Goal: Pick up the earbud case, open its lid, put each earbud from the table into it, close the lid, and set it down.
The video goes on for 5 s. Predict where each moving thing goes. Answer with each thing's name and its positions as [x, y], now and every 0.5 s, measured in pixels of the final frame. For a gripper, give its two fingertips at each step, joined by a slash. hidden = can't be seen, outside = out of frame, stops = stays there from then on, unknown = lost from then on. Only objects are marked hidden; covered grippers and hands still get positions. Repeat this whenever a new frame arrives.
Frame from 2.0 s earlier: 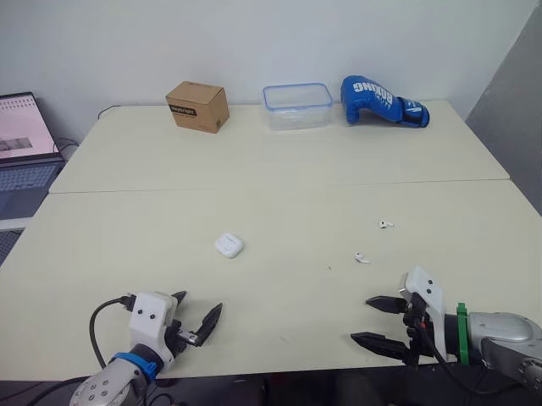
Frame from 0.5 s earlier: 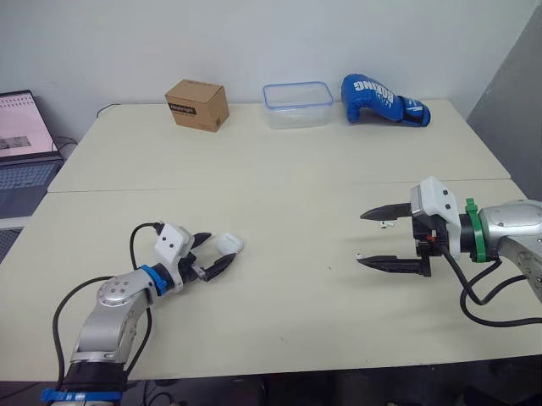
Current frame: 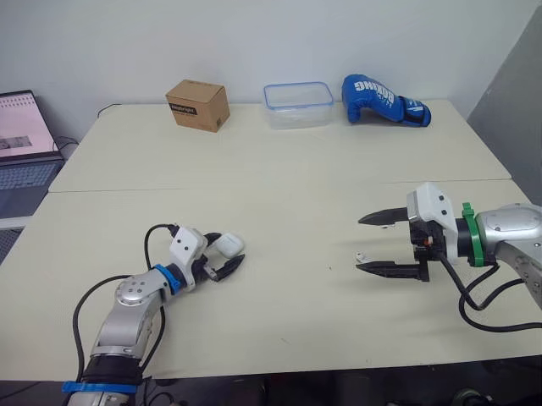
white earbud case: [229, 245] [229, 245] [234, 246] [248, 235] [284, 206] [305, 191] [317, 187] [318, 192] [318, 192] [310, 190] [320, 206]
left gripper: [223, 234]/[245, 255] [224, 235]/[246, 254] [229, 238]/[247, 251] [245, 224]/[260, 243] [286, 190]/[293, 222] [309, 173]/[314, 210] [322, 169]/[320, 208] [323, 173]/[322, 212] [322, 173]/[324, 211] [315, 171]/[324, 223] [284, 186]/[289, 229]
right gripper: [357, 222]/[356, 266] [361, 218]/[357, 261] [360, 219]/[357, 261] [350, 217]/[346, 248] [326, 210]/[321, 215] [312, 201]/[306, 199] [308, 203]/[302, 204] [307, 203]/[301, 203] [310, 201]/[305, 200] [303, 200]/[298, 199] [316, 212]/[312, 220]

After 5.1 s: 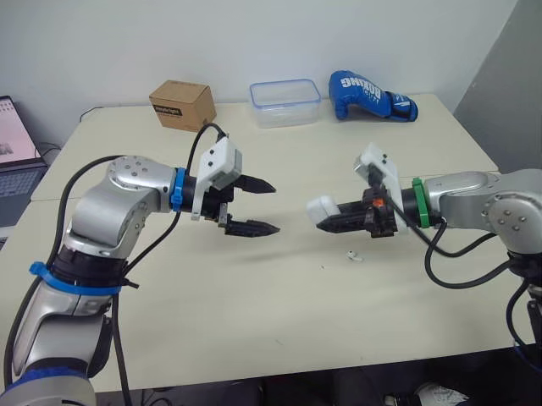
white earbud case: [324, 211] [320, 231] [312, 230] [307, 228] [307, 228] [307, 228] [297, 221] [285, 212] [286, 207] [290, 209] [290, 213]
left gripper: [276, 190]/[280, 230] [282, 202]/[284, 236] [299, 217]/[299, 242] [302, 218]/[304, 245] [303, 219]/[306, 236] [303, 219]/[307, 236] [295, 214]/[298, 231] [284, 208]/[287, 222] [285, 204]/[290, 217] [289, 207]/[294, 220] [290, 211]/[295, 224]
right gripper: [320, 216]/[316, 226] [321, 226]/[318, 244] [313, 224]/[311, 243] [309, 222]/[307, 239] [308, 222]/[305, 239] [308, 222]/[306, 239] [306, 216]/[303, 238] [306, 204]/[303, 231] [307, 191]/[301, 215] [302, 190]/[297, 214] [296, 192]/[290, 216]

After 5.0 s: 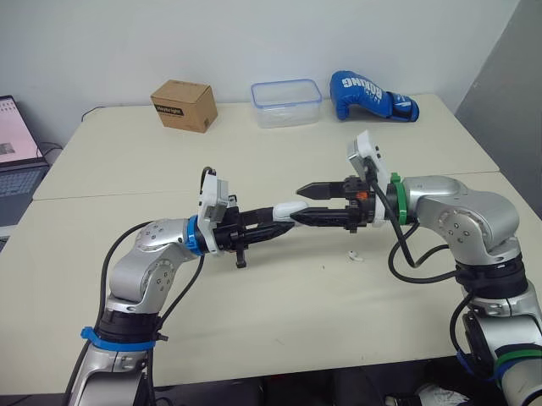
white earbud case: [290, 213] [291, 212] [292, 221] [279, 211] [277, 208] stops
left gripper: [290, 211]/[295, 224] [290, 211]/[294, 224] [291, 221]/[297, 234] [279, 212]/[285, 224] [277, 208]/[283, 221] stops
right gripper: [296, 192]/[290, 216] [292, 197]/[287, 220] [292, 184]/[285, 206] [323, 177]/[319, 201] [337, 200]/[334, 223] [348, 230]/[344, 251] [354, 250]/[350, 264] [353, 253]/[351, 260] [353, 253]/[351, 259] [365, 258]/[363, 265] [373, 262]/[372, 272]

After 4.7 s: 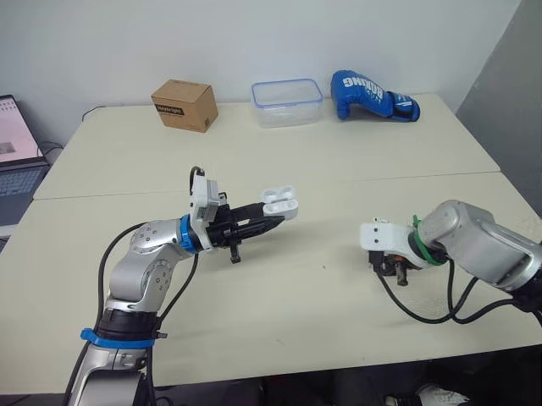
white earbud case: [279, 205] [279, 206] [278, 207] [278, 207] [278, 206] [278, 204] [276, 198] [285, 194] [297, 193] [301, 188] [305, 184]
white earbud: hidden hidden hidden hidden hidden hidden [340, 232] [318, 190] [300, 177] stops
left gripper: [279, 206]/[285, 218] [278, 206]/[284, 219] [277, 207]/[283, 220] [277, 208]/[283, 221] [277, 207]/[283, 220] [277, 205]/[283, 219] [275, 201]/[281, 212] [284, 196]/[289, 207] [296, 194]/[301, 206] [300, 189]/[305, 201] [302, 184]/[307, 197]
right gripper: [373, 262]/[372, 269] [373, 261]/[372, 273] [373, 260]/[373, 277] [373, 261]/[373, 279] [373, 265]/[373, 277] [368, 262]/[367, 270] [344, 236]/[340, 243] [319, 187]/[311, 194] [301, 172]/[292, 178] stops

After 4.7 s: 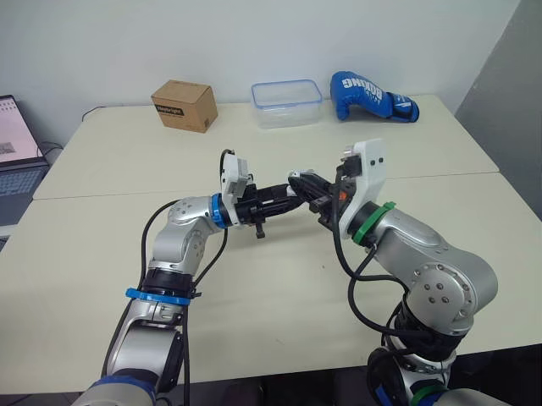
white earbud case: [302, 186] [307, 183] [311, 180] [304, 176] [286, 185] [281, 190] [280, 193] stops
white earbud: [295, 178] [298, 176] [302, 175] [296, 177] [278, 187] [273, 194] [273, 196] stops
left gripper: [301, 186]/[306, 199] [303, 183]/[308, 196] [304, 180]/[310, 193] [300, 177]/[305, 190] [284, 186]/[290, 199] [280, 191]/[286, 204] [279, 194]/[285, 207] stops
right gripper: [297, 173]/[288, 179] [302, 172]/[288, 179] [306, 171]/[289, 178] [321, 168]/[305, 179] [354, 189]/[350, 214] [372, 204]/[371, 231] [375, 209]/[380, 234] [373, 211]/[380, 233] [372, 214]/[377, 228] [372, 216]/[375, 225] [373, 217]/[374, 223]

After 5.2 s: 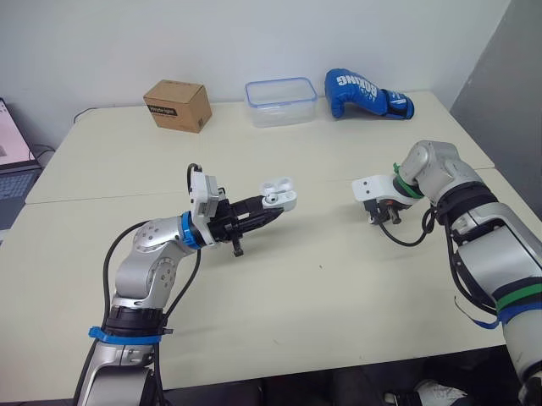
white earbud case: [279, 195] [279, 195] [284, 194] [286, 193] [286, 193] [286, 194] [287, 195] stops
white earbud: [272, 199] [272, 199] [276, 197] [279, 196] [278, 197] [278, 197] [280, 199] stops
white earbud: [374, 220] [379, 234] [384, 251] [386, 259] [387, 260] [387, 260] [389, 260] [389, 260] [389, 260] [387, 260] [384, 259]
left gripper: [278, 196]/[284, 209] [278, 196]/[284, 209] [283, 195]/[289, 207] [285, 194]/[291, 206] [285, 195]/[291, 207] [285, 196]/[291, 208] [286, 196]/[292, 209] stops
right gripper: [373, 217]/[374, 223] [377, 231]/[378, 238] [382, 248]/[383, 255] [384, 254]/[388, 268] [384, 253]/[390, 271] [384, 252]/[389, 271] [389, 252]/[387, 272] [388, 252]/[385, 271] [389, 252]/[384, 270] [388, 255]/[385, 267] [384, 257]/[381, 265]

